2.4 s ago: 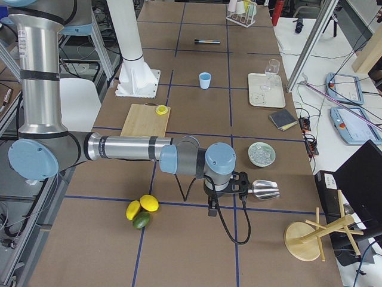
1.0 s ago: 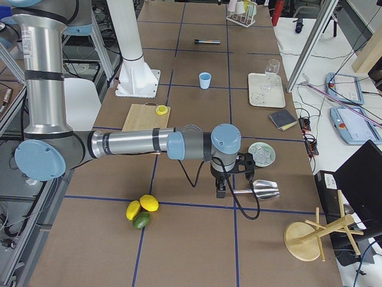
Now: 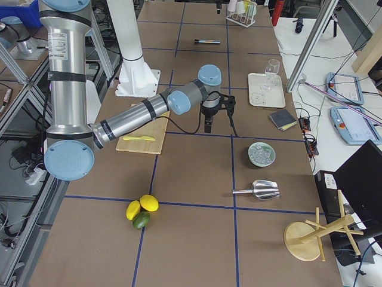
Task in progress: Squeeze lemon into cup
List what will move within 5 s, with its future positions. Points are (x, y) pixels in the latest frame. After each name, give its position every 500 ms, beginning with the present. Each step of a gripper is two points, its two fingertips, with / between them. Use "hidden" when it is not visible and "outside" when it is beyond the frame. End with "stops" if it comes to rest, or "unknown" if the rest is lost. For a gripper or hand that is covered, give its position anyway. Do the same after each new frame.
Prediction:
robot's left gripper: (220, 9)/(218, 14) (220, 16)/(219, 21) (221, 22)/(220, 27) (222, 24)/(221, 29) stops
robot's right gripper: (210, 116)/(208, 132) (200, 107)/(197, 120) (185, 99)/(182, 111) (171, 98)/(167, 110) (165, 101)/(162, 112) (162, 103)/(159, 114) (161, 104)/(158, 115) (162, 104)/(160, 115) stops

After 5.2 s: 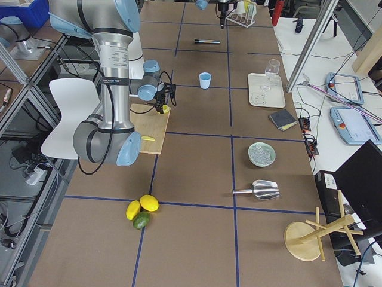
yellow lemon slice: (164, 108) (165, 107) (168, 104) (175, 96) (181, 89) (191, 82) (201, 76) (208, 72) (209, 72) (207, 73) (206, 76)
yellow lemon slice: (164, 109) (165, 108) (167, 107) (170, 105) (172, 104) (173, 103) (173, 103) hidden hidden hidden hidden
robot's right gripper: (164, 106)/(162, 113) (165, 105)/(163, 113) (166, 103)/(164, 110) (170, 100)/(168, 108) (180, 91)/(178, 96) (189, 82)/(187, 87) (201, 75)/(199, 80) (208, 72)/(207, 77) (208, 71)/(206, 77) (206, 72)/(204, 77) (205, 72)/(203, 78)

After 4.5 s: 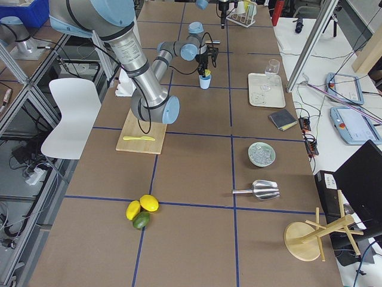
steel muddler with black tip: (207, 41) (207, 41) (207, 41) (207, 41) (207, 41) (207, 41) (207, 41) (207, 41) (207, 41) (215, 36) (223, 30)
robot's left gripper: (224, 24)/(223, 29) (224, 24)/(223, 29) (224, 24)/(223, 29) (222, 26)/(221, 31) (216, 33)/(216, 38) (213, 36)/(213, 42) (213, 37)/(212, 43) (212, 37)/(212, 43) (212, 40)/(212, 43) (212, 38)/(212, 40) (222, 28)/(222, 30)
robot's right gripper: (206, 72)/(204, 77) (205, 72)/(203, 78) (205, 68)/(202, 77) (209, 70)/(206, 80) (222, 79)/(221, 91) (233, 91)/(234, 104) (237, 96)/(238, 109) (238, 97)/(238, 111) (238, 98)/(238, 111) (239, 98)/(239, 111) (235, 108)/(237, 121)

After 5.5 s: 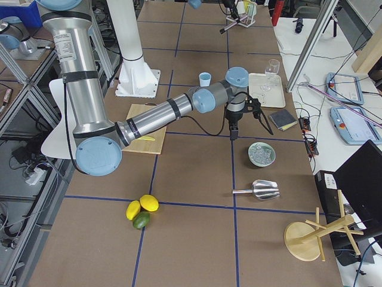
steel muddler with black tip: (232, 25) (232, 24) (233, 24) (233, 23) (228, 28) (222, 34) (215, 41) (209, 48) (208, 53) (208, 57) (208, 61)
robot's left gripper: (239, 20)/(239, 22) (239, 21)/(239, 23) (238, 21)/(238, 22) (238, 16)/(237, 17) (233, 20)/(231, 20) (225, 26)/(224, 27) (214, 35)/(213, 37) (212, 42)/(210, 44) (211, 47)/(209, 49) (211, 51)/(209, 53) (211, 53)/(209, 55)
robot's right gripper: (230, 124)/(232, 140) (226, 136)/(229, 153) (223, 146)/(225, 164) (212, 167)/(213, 188) (212, 174)/(213, 195) (216, 176)/(217, 197) stops

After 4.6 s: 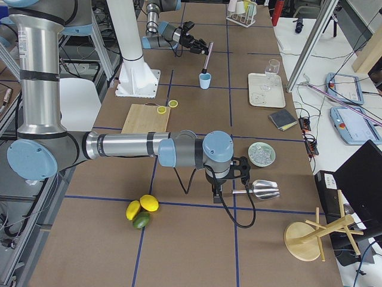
steel muddler with black tip: (208, 59) (208, 61) (208, 64) (208, 66) (209, 68) (209, 68) (208, 67) (209, 64) (214, 54) (218, 44) (221, 36)
robot's left gripper: (211, 52)/(209, 54) (211, 54)/(209, 56) (211, 57)/(210, 59) (212, 59)/(210, 61) (212, 61)/(210, 63) (212, 63)/(210, 65) (211, 63)/(210, 65) (211, 57)/(209, 59) (211, 43)/(209, 45) (218, 34)/(216, 36) (224, 30)/(221, 32)

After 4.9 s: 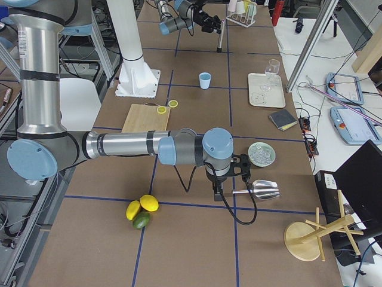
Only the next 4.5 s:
steel muddler with black tip: (221, 36) (217, 37) (213, 33) (210, 28) (206, 23) (206, 24) (206, 27) (208, 31) (209, 35) (206, 38)
robot's left gripper: (224, 30)/(221, 32) (220, 33)/(218, 35) (215, 26)/(212, 28) (213, 19)/(210, 21) (211, 20)/(209, 21) (211, 23)/(209, 24) (211, 27)/(211, 29) (213, 32)/(213, 33) (214, 34)/(214, 36) (211, 38)/(211, 40)

